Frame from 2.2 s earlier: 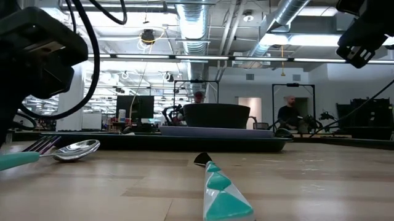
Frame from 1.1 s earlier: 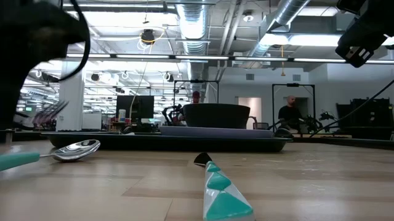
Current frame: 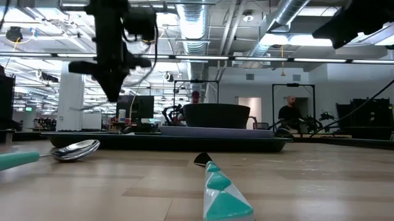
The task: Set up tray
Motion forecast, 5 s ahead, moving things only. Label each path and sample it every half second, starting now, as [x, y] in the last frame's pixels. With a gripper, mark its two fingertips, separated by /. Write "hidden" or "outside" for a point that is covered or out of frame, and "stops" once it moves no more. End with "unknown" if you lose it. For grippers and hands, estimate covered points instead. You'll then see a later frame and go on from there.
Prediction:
metal fork: [103, 103] [106, 128] [108, 130] [110, 133] hidden hidden hidden hidden hidden hidden hidden
spoon with teal handle: [49, 155] [49, 155] [49, 155] [49, 155] [49, 155] [49, 155] [49, 155] [49, 155] [52, 155] [55, 155] [72, 130]
robot's left gripper: [112, 104]/[113, 104] [113, 127]/[113, 127] [111, 134]/[111, 134] [109, 134]/[111, 134] [107, 129]/[113, 128] [130, 36]/[135, 30] [94, 21]/[99, 17] [20, 101]/[49, 93] outside/[24, 153] outside [65, 94]/[70, 92]
robot's right gripper: [315, 36]/[314, 36] [310, 39]/[310, 39] [310, 39]/[309, 39] [310, 39]/[309, 40] [310, 41]/[310, 41] [312, 44]/[311, 44] [314, 49]/[314, 50] [316, 55]/[316, 55] stops

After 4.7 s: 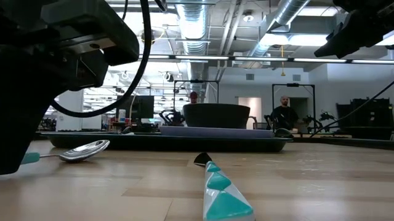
spoon with teal handle: [57, 155] [82, 113] [103, 82] [109, 101] [115, 119] [118, 130] hidden hidden hidden hidden hidden
robot's left gripper: outside [80, 69]/[84, 68] [105, 95]/[108, 94] [109, 125]/[111, 124] [114, 136]/[116, 136] [111, 136]/[120, 134] [139, 95]/[149, 88] outside [188, 78]/[216, 57] [154, 111]/[181, 98] [194, 156]/[230, 140]
robot's right gripper: [316, 55]/[316, 55] [316, 55]/[316, 55] [316, 55]/[316, 56] [317, 57]/[317, 57] [316, 58]/[316, 59] [317, 61]/[317, 61] [318, 62]/[318, 62] [319, 64]/[319, 64] [347, 47]/[347, 47] [385, 11]/[384, 12] [389, 19]/[388, 19]

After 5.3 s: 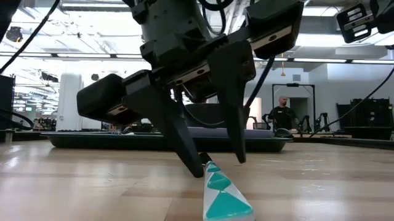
knife with teal and white handle: [222, 188] [170, 187] [112, 179] [77, 151] [54, 81] [111, 95] [123, 117] [130, 133] stops
robot's left gripper: [196, 190]/[237, 177] [174, 200]/[179, 199] [143, 192]/[144, 192] [86, 144]/[86, 144] [82, 88]/[82, 88] [120, 92]/[120, 92] [127, 115]/[127, 115] [131, 133]/[131, 133] [146, 122]/[146, 122] [149, 119]/[157, 117] [147, 127]/[154, 126]
robot's right gripper: [384, 21]/[383, 21] [374, 24]/[373, 24] [368, 25]/[367, 26] [368, 25]/[367, 26] [369, 31]/[368, 32] [364, 35]/[363, 35] [354, 37]/[353, 37] [351, 39]/[351, 40] [351, 39]/[351, 40] [350, 40]/[349, 40] [348, 42]/[348, 42]

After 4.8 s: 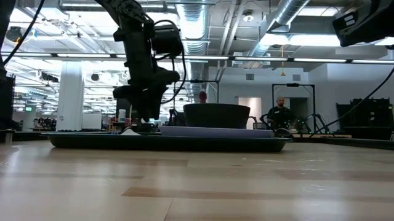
robot's left gripper: [148, 122]/[156, 120] [143, 135]/[149, 135] [137, 136]/[143, 137] [138, 137]/[141, 137] [140, 137]/[140, 137] [139, 137]/[144, 137] [138, 136]/[144, 137] [132, 141]/[137, 141] [131, 142]/[135, 143] [135, 142]/[138, 142] [136, 143]/[139, 142]

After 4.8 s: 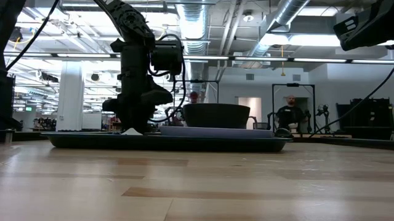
robot's left gripper: [135, 142]/[138, 142] [139, 141]/[143, 141] [140, 140]/[144, 140] [137, 141]/[141, 141] [138, 141]/[142, 141] [140, 134]/[145, 134] [138, 131]/[142, 131] [128, 135]/[134, 135] [141, 125]/[149, 124] [147, 125]/[153, 125] [152, 128]/[156, 127]

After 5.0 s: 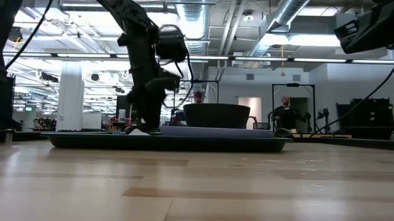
dark bowl: [217, 117] [220, 116] [223, 116] stops
robot's left gripper: [152, 128]/[156, 127] [147, 143]/[152, 143] [159, 135]/[160, 135] [153, 129]/[154, 129] [142, 128]/[143, 128] [129, 127]/[130, 127] [131, 127]/[132, 127] [130, 127]/[134, 127] [130, 127]/[134, 127] [165, 86]/[169, 85] [175, 36]/[178, 34]
robot's right gripper: [351, 52]/[350, 52] [340, 58]/[340, 58] [339, 58]/[339, 58] [339, 58]/[339, 58] [339, 58]/[339, 58] [339, 58]/[339, 58] [339, 58]/[339, 58] [339, 58]/[339, 58] [339, 58]/[339, 58] [344, 17]/[343, 18] outside

